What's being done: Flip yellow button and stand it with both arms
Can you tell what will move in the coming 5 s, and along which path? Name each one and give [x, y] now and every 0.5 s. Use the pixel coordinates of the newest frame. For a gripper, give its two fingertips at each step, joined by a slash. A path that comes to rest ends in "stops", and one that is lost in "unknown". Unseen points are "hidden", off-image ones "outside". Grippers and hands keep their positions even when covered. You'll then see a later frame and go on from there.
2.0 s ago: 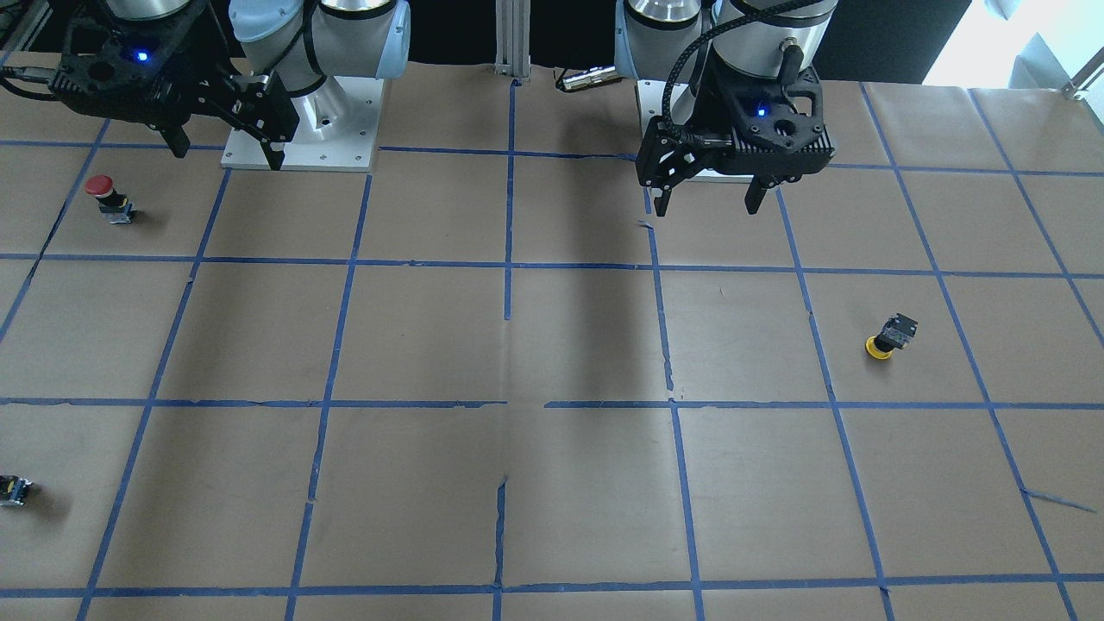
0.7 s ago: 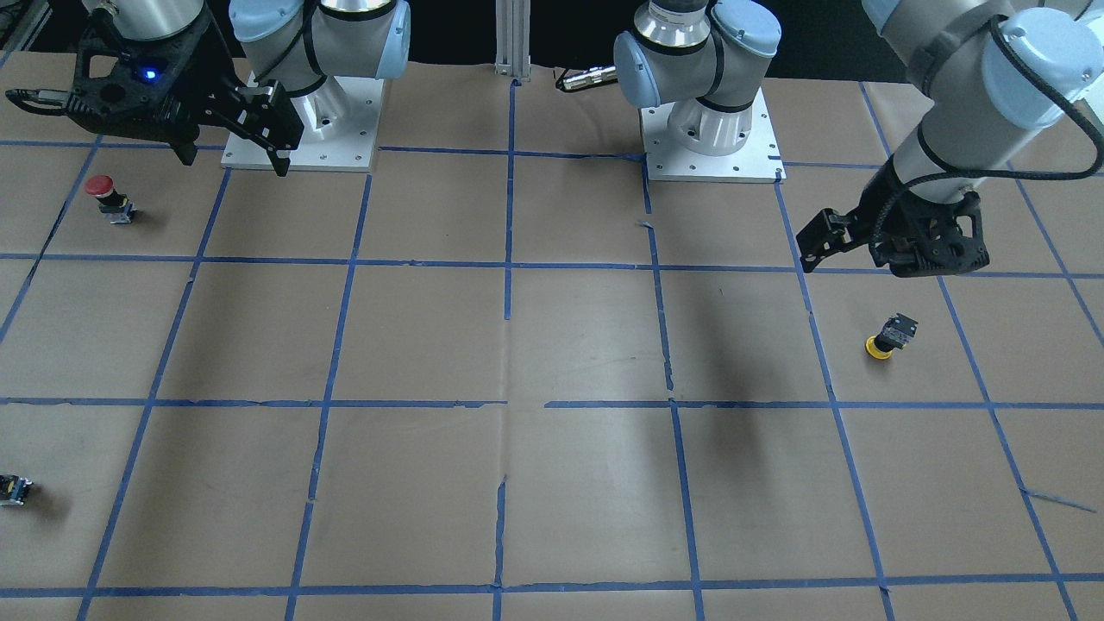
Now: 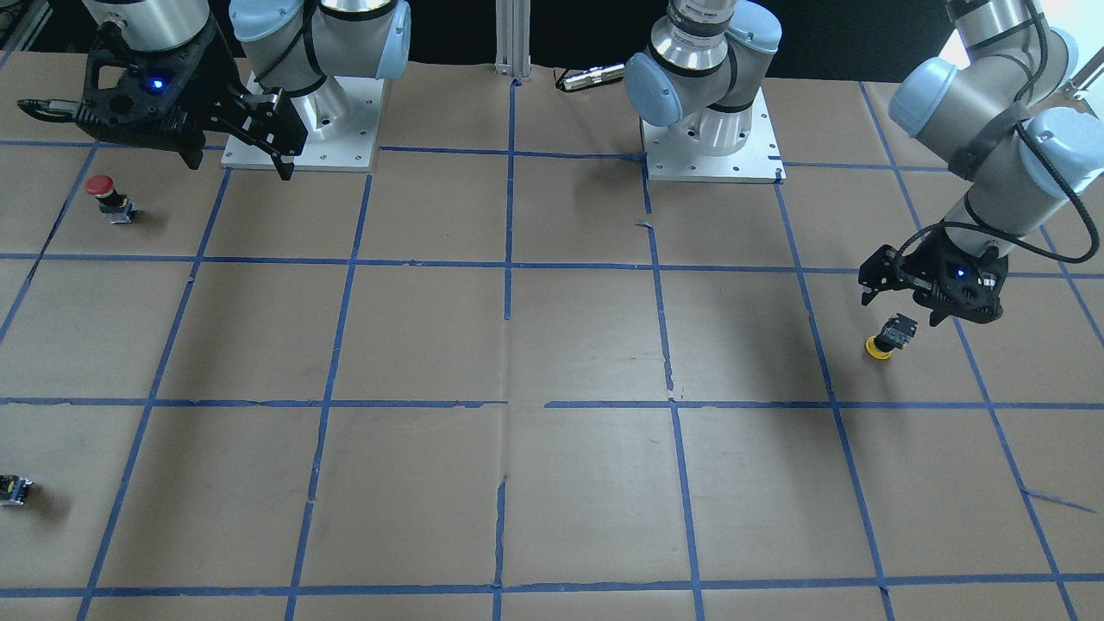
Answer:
yellow push button: [890, 336] [890, 336] [890, 336] [874, 335] [837, 331] [765, 323] [651, 309] [549, 265] [469, 207] [439, 208] [413, 202]
robot's left gripper: [925, 320]/[863, 301] [921, 350]/[867, 321] [919, 343]/[877, 319] [920, 339]/[883, 319] [892, 337]/[869, 323] [786, 315]/[767, 303] [671, 301]/[654, 290] [566, 268]/[556, 252] [493, 209]/[489, 186] [459, 206]/[462, 181] [429, 211]/[435, 184]
robot's right gripper: [285, 174]/[201, 164] [285, 176]/[201, 165] [285, 176]/[201, 165] [285, 176]/[202, 165] [285, 176]/[202, 166] [287, 180]/[204, 169] [312, 186]/[249, 171] [351, 193]/[306, 176] [352, 198]/[313, 180] [358, 197]/[327, 177] [377, 190]/[349, 167]

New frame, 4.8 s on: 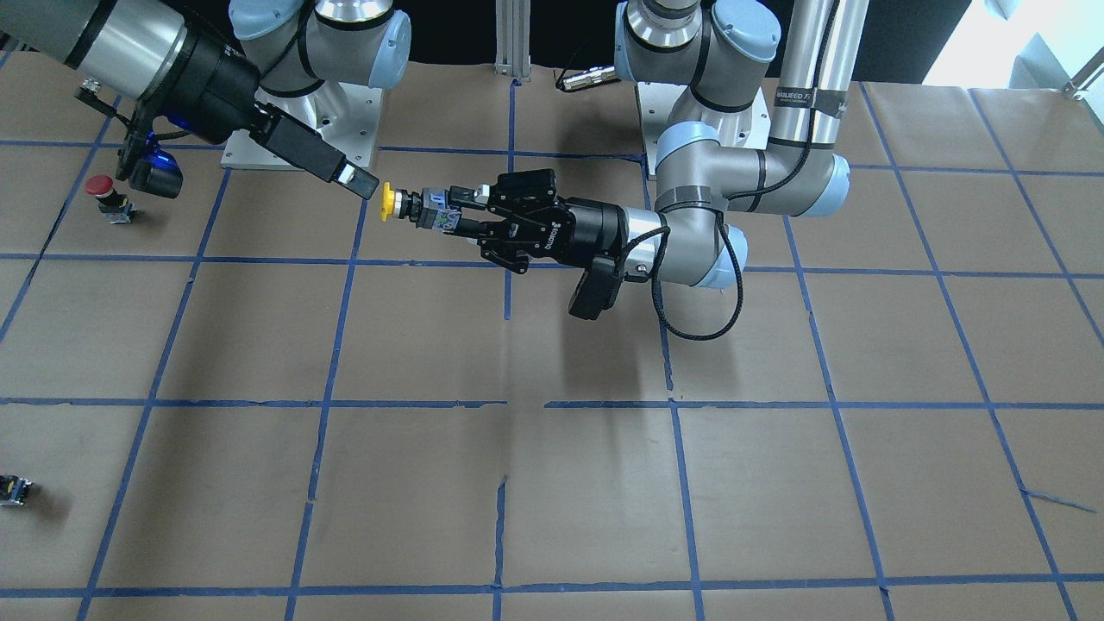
yellow push button: [419, 209] [403, 190] [392, 178] [393, 179] [389, 177] [386, 175] [337, 184] [240, 193] [138, 202] [89, 228] [43, 255]
robot's left gripper: [441, 218]/[446, 193] [416, 194]/[423, 167] [413, 192]/[420, 164] [413, 193]/[420, 165] [414, 193]/[421, 165] [416, 206]/[428, 152] [427, 249]/[411, 184] [450, 278]/[402, 218] [529, 277]/[463, 252] [629, 248]/[555, 241] [717, 221]/[637, 216]
robot's right gripper: [372, 190]/[343, 169] [381, 191]/[355, 165] [373, 193]/[350, 167] [374, 186]/[358, 168] [372, 183]/[361, 170] [369, 181]/[358, 169] [315, 188]/[301, 176] [224, 196]/[199, 192] [137, 198]/[103, 205] [72, 220]/[38, 235] [42, 245]/[11, 265]

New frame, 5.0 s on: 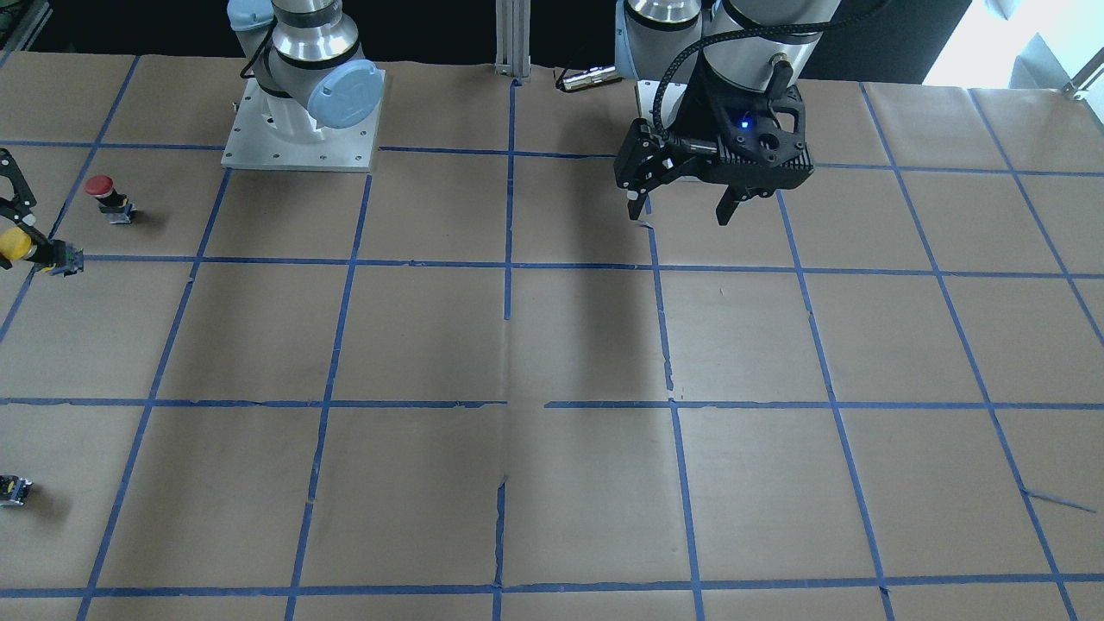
yellow push button: [43, 252] [35, 289] [34, 320] [47, 331] [52, 328] [56, 326] stops
robot's left gripper: [713, 222]/[633, 217] [746, 211]/[665, 207] stops
robot's right gripper: [44, 242]/[13, 261] [25, 281]/outside [33, 308]/[13, 331] [50, 318]/[32, 341] [55, 317]/[39, 339] [57, 311]/[41, 335] [48, 293]/[12, 341] [12, 251]/outside [46, 229]/outside [116, 211]/[24, 241] [176, 163]/[89, 180]

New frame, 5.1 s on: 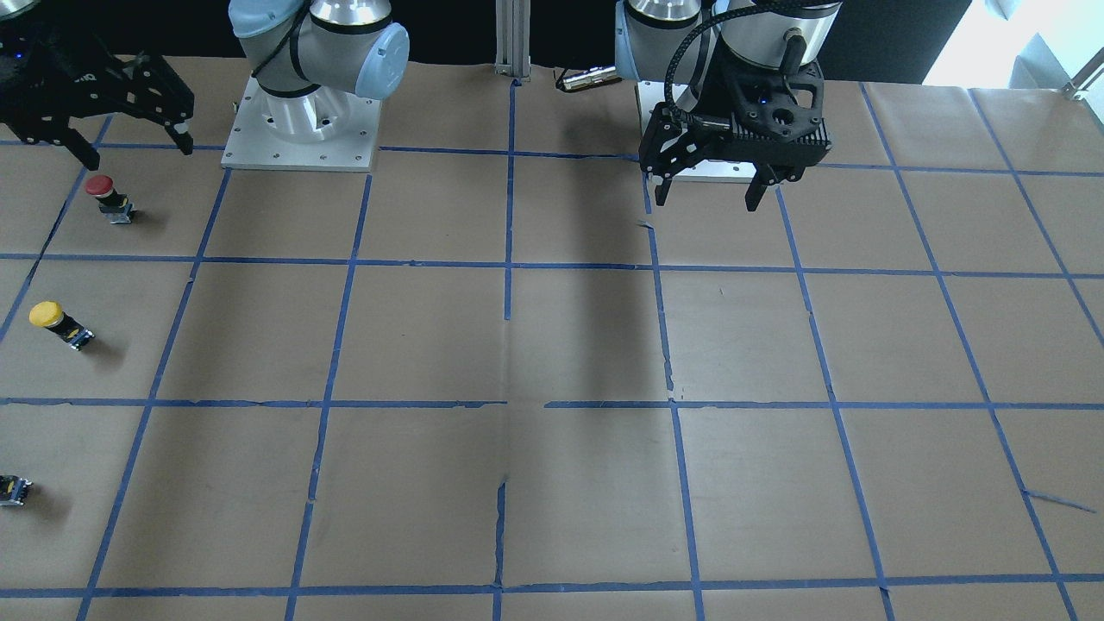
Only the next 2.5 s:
robot's right gripper: [186, 152]/[99, 166] [260, 116]/[174, 122] [291, 130]/[206, 131] [289, 143]/[205, 139] stops

